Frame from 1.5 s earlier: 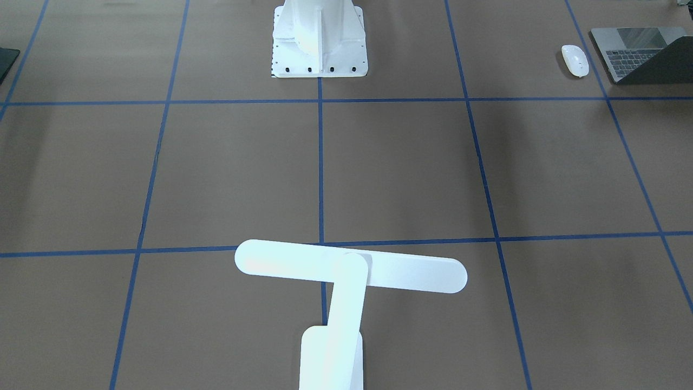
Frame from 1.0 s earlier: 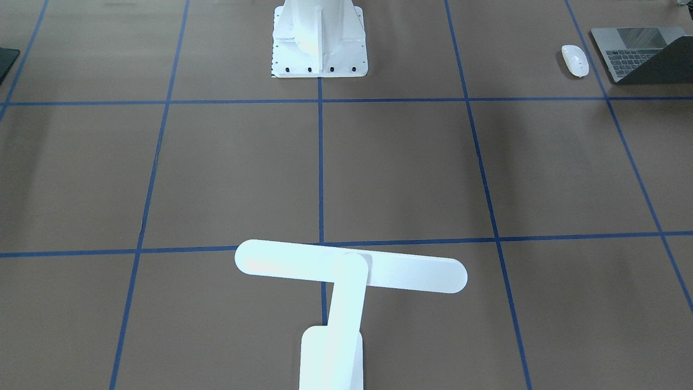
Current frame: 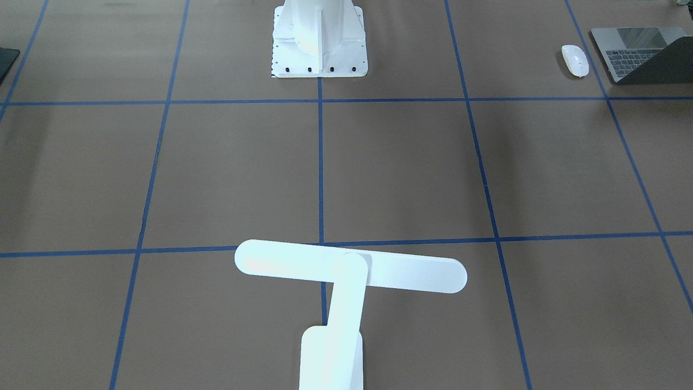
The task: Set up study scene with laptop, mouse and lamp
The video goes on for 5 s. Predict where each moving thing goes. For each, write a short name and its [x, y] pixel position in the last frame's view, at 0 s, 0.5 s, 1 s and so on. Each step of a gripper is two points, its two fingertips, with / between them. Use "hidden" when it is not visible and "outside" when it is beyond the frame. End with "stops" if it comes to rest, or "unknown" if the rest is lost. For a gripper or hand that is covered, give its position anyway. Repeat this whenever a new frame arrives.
grey laptop: [649, 55] [649, 55] [649, 55] [649, 55] [649, 55] [649, 55] [650, 57] [662, 71] [670, 94] [671, 130] [651, 157]

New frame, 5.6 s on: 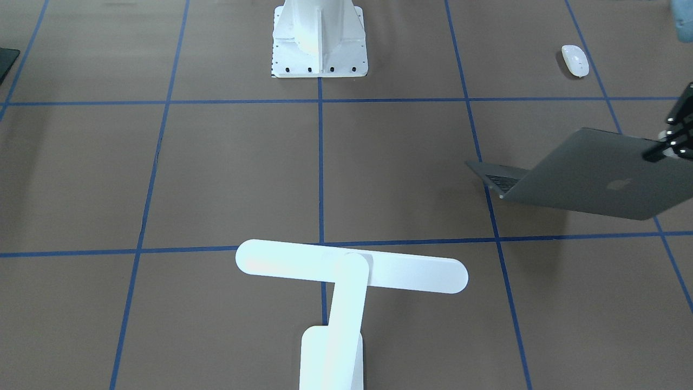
grey laptop: [594, 177] [536, 181] [477, 185] [427, 190] [413, 199] [408, 203] [403, 206] [396, 208] [390, 209] stops
robot's left gripper: [652, 156]/[653, 159] [518, 150]/[519, 153] [456, 161]/[456, 164] [435, 190]/[436, 193] [417, 202]/[418, 204] [411, 219]/[412, 221] [405, 224]/[405, 226] [400, 230]/[401, 232] [395, 227]/[397, 243] [397, 210]/[403, 256] [435, 171]/[430, 211]

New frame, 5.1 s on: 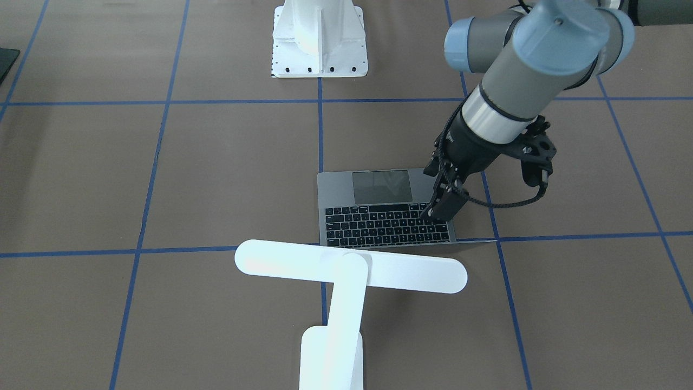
robot's left gripper: [442, 165]/[435, 203] [526, 139]/[505, 162] [626, 130]/[593, 142] outside/[665, 129] outside outside stops

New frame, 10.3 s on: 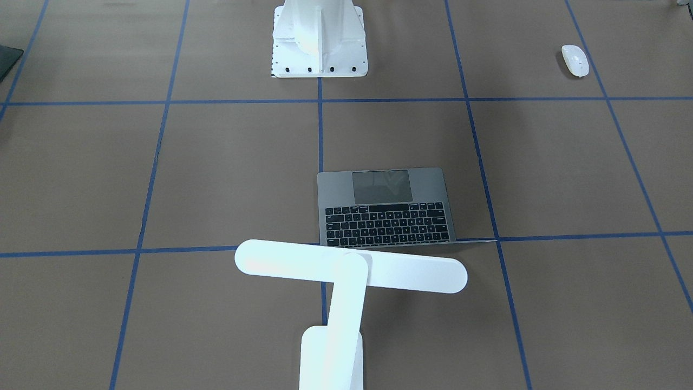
black mouse pad: [8, 60] [10, 82] [13, 104] [34, 132] [77, 166] [120, 200] [156, 201] [189, 197] [217, 185] [237, 180] [239, 192]
robot's right gripper: outside outside outside outside [36, 176]/[36, 176] [101, 195]/[101, 194] [163, 203]/[163, 203] [188, 189]/[188, 189] [213, 162]/[213, 162] [231, 164]/[231, 164] [231, 198]/[231, 197]

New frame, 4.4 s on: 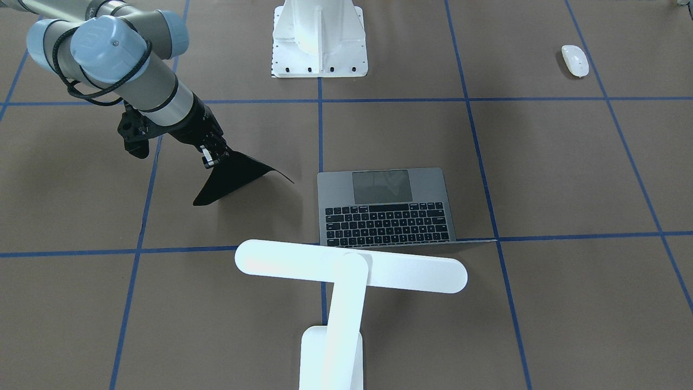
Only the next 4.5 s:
black mouse pad: [236, 177] [239, 189] [243, 200] [251, 210] [255, 217] [259, 222] [262, 227] stops
robot's left gripper: outside outside outside outside outside outside outside outside outside outside/[688, 110]
robot's right gripper: [230, 158]/[230, 158] [229, 188]/[229, 188] [243, 214]/[243, 214] [259, 223]/[259, 223] [264, 230]/[264, 229] [263, 235]/[263, 234] [259, 252]/[257, 226] [239, 256]/[222, 224] [173, 255]/[138, 237] [60, 248]/[16, 243]

